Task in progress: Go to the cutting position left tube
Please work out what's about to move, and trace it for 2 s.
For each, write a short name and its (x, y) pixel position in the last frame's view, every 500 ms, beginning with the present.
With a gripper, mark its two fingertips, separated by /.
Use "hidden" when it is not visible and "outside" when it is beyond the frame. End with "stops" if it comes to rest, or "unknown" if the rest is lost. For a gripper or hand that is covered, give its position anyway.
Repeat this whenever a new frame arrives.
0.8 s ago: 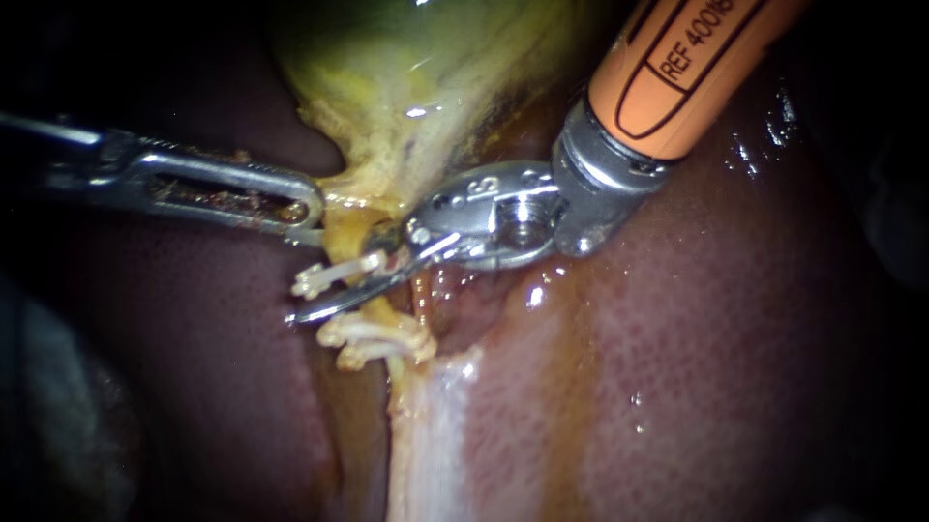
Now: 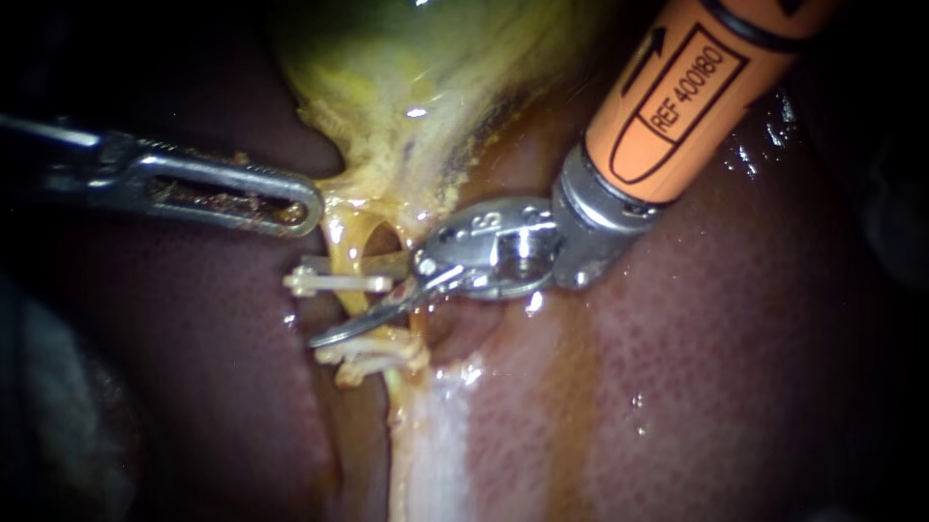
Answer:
right gripper: (311, 344)/(308, 262) (303, 357)/(308, 287) (296, 364)/(299, 293) (277, 374)/(272, 300) (261, 381)/(251, 306)

